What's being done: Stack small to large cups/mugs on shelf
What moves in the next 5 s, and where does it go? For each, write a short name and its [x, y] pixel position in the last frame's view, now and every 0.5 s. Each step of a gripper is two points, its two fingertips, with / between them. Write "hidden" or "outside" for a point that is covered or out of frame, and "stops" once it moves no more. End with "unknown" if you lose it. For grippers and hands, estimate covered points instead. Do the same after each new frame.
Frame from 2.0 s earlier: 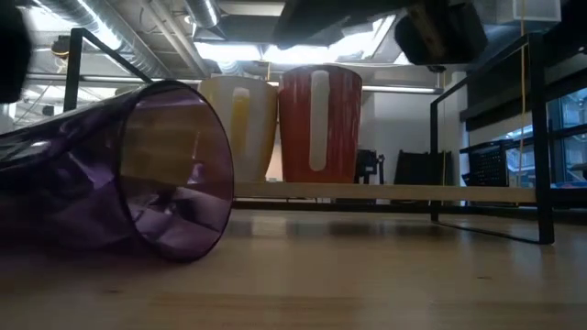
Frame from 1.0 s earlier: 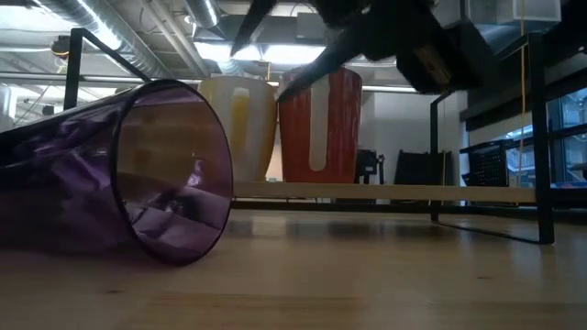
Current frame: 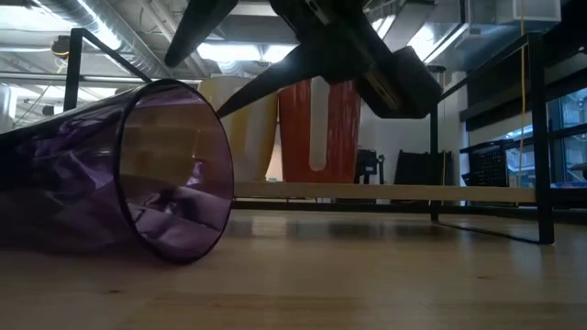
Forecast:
purple faceted tumbler: [101, 174] [102, 175] [105, 167] [181, 145] [317, 88] [435, 25] [472, 22] [561, 18] hidden hidden hidden
robot's right gripper: [176, 48]/[220, 95] [155, 49]/[198, 99] [169, 67]/[183, 83] [176, 38]/[188, 53] outside outside outside outside outside stops

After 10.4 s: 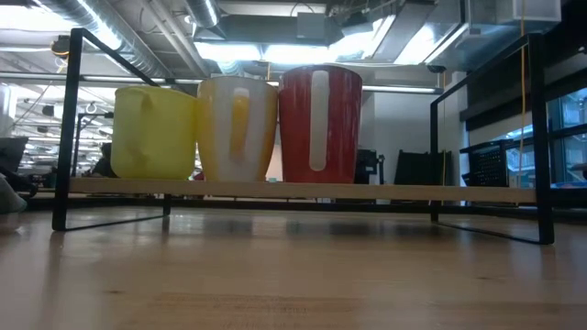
purple faceted tumbler: hidden hidden hidden hidden hidden hidden hidden [534, 27] [461, 44] [423, 68] [406, 92]
robot's right gripper: outside outside outside outside outside outside outside outside outside [421, 31]/[421, 31] [411, 56]/[411, 57]

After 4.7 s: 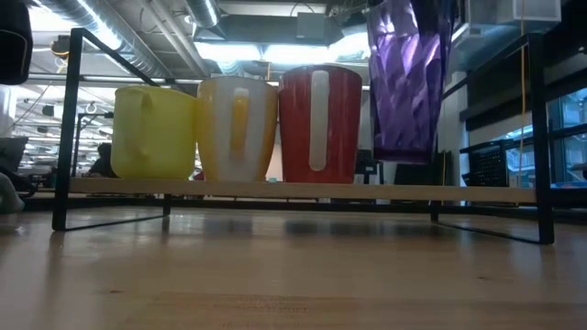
purple faceted tumbler: [408, 78] [405, 101] stops
robot's right gripper: [417, 39]/[418, 39] [407, 58]/[408, 59] [413, 62]/[414, 65] [419, 60]/[421, 65] outside/[387, 5] outside outside outside outside outside outside

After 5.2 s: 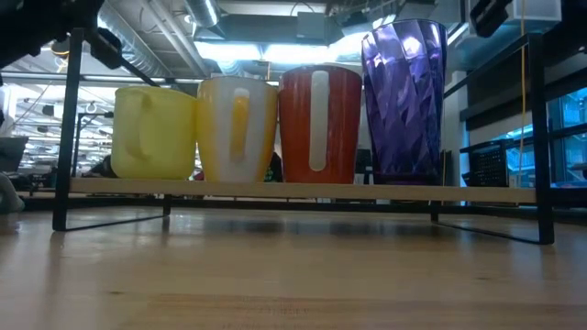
robot's left gripper: outside [122, 3]/outside stops
robot's right gripper: outside outside outside outside [511, 31]/[495, 45] stops

